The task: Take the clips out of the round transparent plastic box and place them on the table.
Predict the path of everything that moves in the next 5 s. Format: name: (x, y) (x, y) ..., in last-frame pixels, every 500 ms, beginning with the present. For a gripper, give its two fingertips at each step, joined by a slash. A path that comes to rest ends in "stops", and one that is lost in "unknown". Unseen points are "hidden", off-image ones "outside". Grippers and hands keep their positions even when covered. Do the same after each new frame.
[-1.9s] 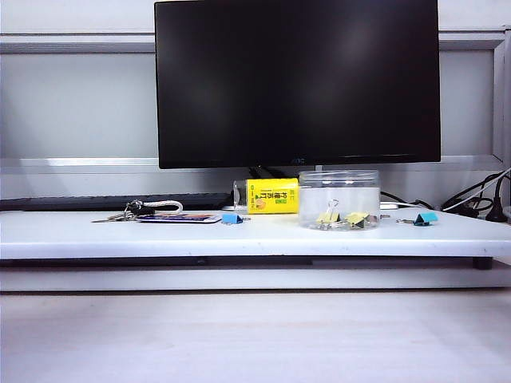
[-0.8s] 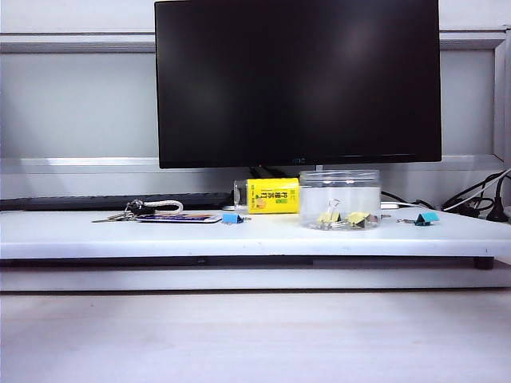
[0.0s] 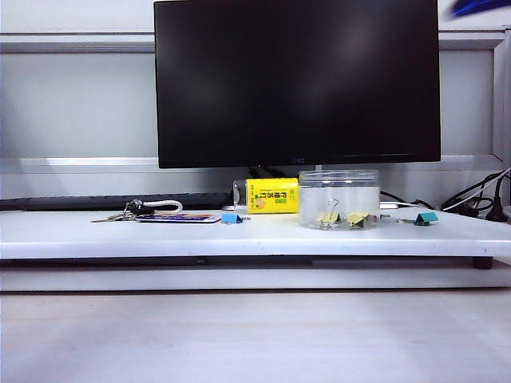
round transparent plastic box: (339, 199) (339, 199) (339, 199) (339, 199) (341, 199) (358, 199) (362, 199) (363, 199) (366, 199) stops
yellow binder clip: (329, 217) (329, 217) (329, 217) (329, 217) (331, 217) (348, 217) (351, 217) (353, 217) (355, 216) (356, 214) (312, 162)
yellow binder clip: (357, 219) (357, 219) (357, 219) (357, 219) (358, 219) (378, 219) (382, 219) (384, 219) (387, 219) stops
yellow binder clip: (365, 217) (365, 217) (365, 217) (365, 217) (366, 217) (378, 216) (381, 216) stops
robot's left gripper: outside (93, 28)/outside (185, 113)/(212, 94) (217, 100)/(242, 79) (227, 92)/(251, 67) (228, 92)/(252, 66) (239, 82)/(261, 51) (245, 75)/(266, 40) (245, 76)/(265, 42) (244, 77)/(265, 43) (231, 94)/(253, 67)
robot's right gripper: (434, 19)/(435, 21) (334, 103)/(335, 105) (335, 124)/(346, 132) (329, 166)/(338, 172) (325, 178)/(334, 184) (336, 189)/(345, 194) (346, 161)/(354, 164) (358, 190)/(365, 192) (355, 203)/(363, 205) (352, 201)/(353, 202) (332, 137)/(332, 137)

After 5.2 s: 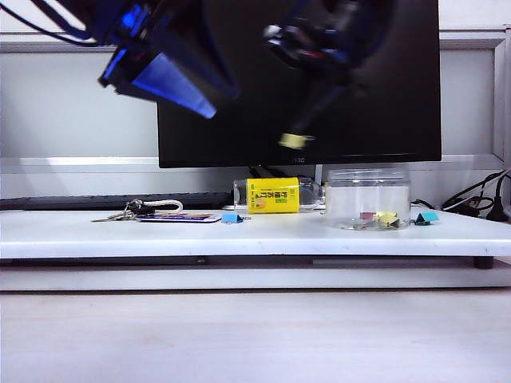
yellow binder clip: (295, 140) (264, 199) (255, 218) stops
robot's left gripper: (212, 112)/(236, 92) (204, 122)/(228, 103) (204, 122)/(228, 103) (214, 115)/(237, 91) (211, 119)/(234, 96) (211, 119)/(234, 96) (215, 116)/(237, 91) (218, 114)/(240, 86) (218, 114)/(241, 85) (218, 114)/(241, 85) (247, 91)/(272, 70)
robot's right gripper: (286, 122)/(287, 123) (259, 189)/(260, 189) (257, 184)/(272, 191) (310, 120)/(327, 123) (333, 165)/(349, 165) (341, 92)/(357, 94) (349, 41)/(364, 46) (357, 66)/(371, 71) (342, 130)/(355, 132) (357, 150)/(373, 152) (367, 129)/(382, 130)

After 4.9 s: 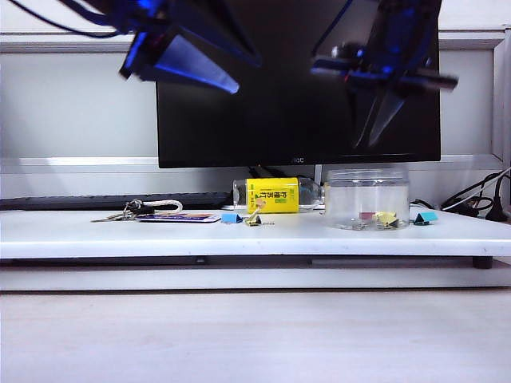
round transparent plastic box: (367, 199) (367, 199) (367, 199) (367, 199) (367, 199) (362, 200) (331, 200) (315, 200) (312, 200) (310, 200) (296, 201)
yellow binder clip: (388, 219) (388, 219) (388, 219) (388, 219) (388, 219) (383, 219) (347, 220) (330, 221) (327, 221) (325, 221) (311, 222)
yellow binder clip: (384, 216) (384, 216) (384, 216) (384, 216) (384, 216) (380, 216) (354, 217) (341, 217) (338, 218) (336, 218) (320, 219)
robot's left gripper: (240, 84)/(262, 59) (294, 95)/(321, 77) (341, 109)/(370, 101) (355, 132)/(384, 128) (370, 160)/(399, 157) (352, 183)/(380, 182) (318, 190)/(343, 189) (313, 193)/(335, 195) (313, 196)/(329, 198) (315, 200)/(331, 201) (317, 214)/(333, 217)
robot's right gripper: (358, 141)/(373, 143) (415, 81)/(430, 81) (487, 72)/(504, 71) outside outside outside outside outside stops

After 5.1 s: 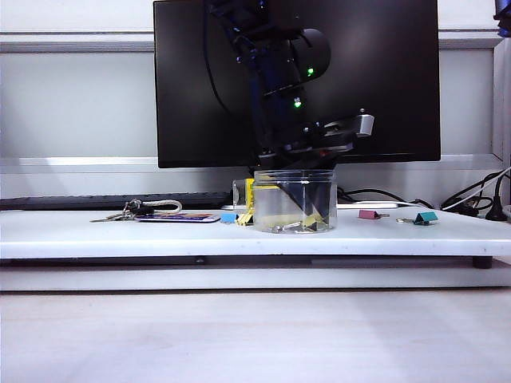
round transparent plastic box: (295, 201) (288, 202) (280, 202) stops
yellow binder clip: (245, 219) (242, 219) (237, 219) (235, 219) stops
yellow binder clip: (310, 223) (304, 223) (295, 224) (291, 225) (291, 225) stops
yellow binder clip: (319, 219) (314, 219) (307, 220) (303, 220) (304, 220) stops
robot's left gripper: (317, 214)/(333, 217) (309, 212)/(326, 216) (288, 213)/(304, 219) (284, 216)/(299, 223) (294, 224)/(303, 227) (299, 223)/(304, 225) (295, 179)/(300, 181) (288, 198)/(294, 199) (290, 218)/(296, 220) (297, 223)/(305, 226) (300, 225)/(304, 226)

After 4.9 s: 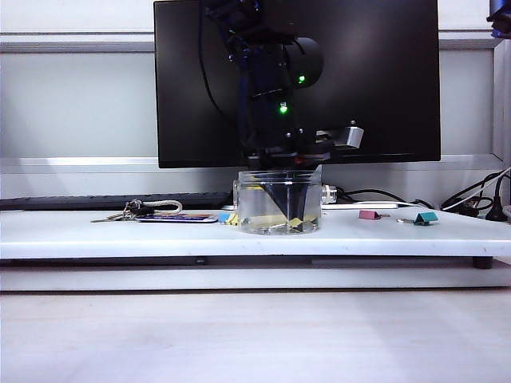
round transparent plastic box: (279, 202) (279, 202) (279, 202) (279, 202) (282, 202) (283, 202) (282, 202) (280, 202) (266, 202) stops
yellow binder clip: (295, 224) (295, 224) (295, 224) (295, 224) (299, 224) (300, 224) (299, 224) (298, 223) (257, 221) stops
yellow binder clip: (308, 220) (308, 220) (308, 220) (308, 220) (312, 220) (312, 220) (310, 220) (308, 220) (279, 219) stops
robot's left gripper: (300, 224)/(305, 226) (297, 222)/(302, 224) (291, 209)/(295, 210) (300, 223)/(304, 224) (306, 227)/(310, 228) (307, 226)/(310, 227) (300, 204)/(302, 204) (296, 206)/(301, 207) (283, 220)/(297, 222) (287, 222)/(297, 224) (276, 213)/(288, 214)
robot's right gripper: outside outside outside outside outside outside (481, 110)/(497, 115) stops

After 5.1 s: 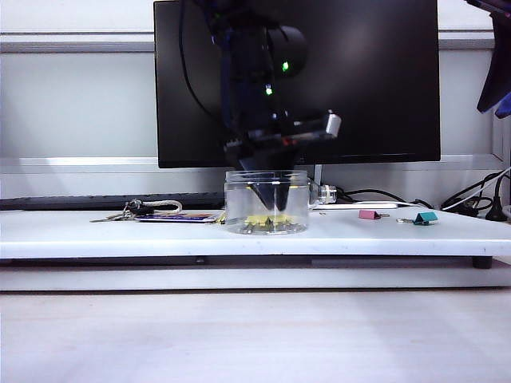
round transparent plastic box: (267, 202) (266, 202) (263, 203) (263, 203) (263, 203) (263, 203) (263, 203) (263, 203) (263, 203) (259, 203) (254, 203)
yellow binder clip: (259, 221) (258, 221) (256, 221) (254, 221) (254, 221) (252, 221) (249, 221) (249, 221) (249, 221) (245, 222) (240, 223)
yellow binder clip: (280, 219) (280, 219) (277, 219) (274, 220) (272, 220) (271, 220) (270, 219) (270, 219) (270, 219) (265, 220) (259, 220)
robot's left gripper: (275, 209)/(286, 211) (272, 210)/(286, 213) (271, 209)/(294, 213) (272, 217)/(293, 221) (277, 224)/(289, 226) (275, 222)/(288, 224) (270, 199)/(282, 200) (264, 202)/(278, 203) (264, 206)/(284, 207) (263, 221)/(283, 223) (259, 222)/(277, 226)

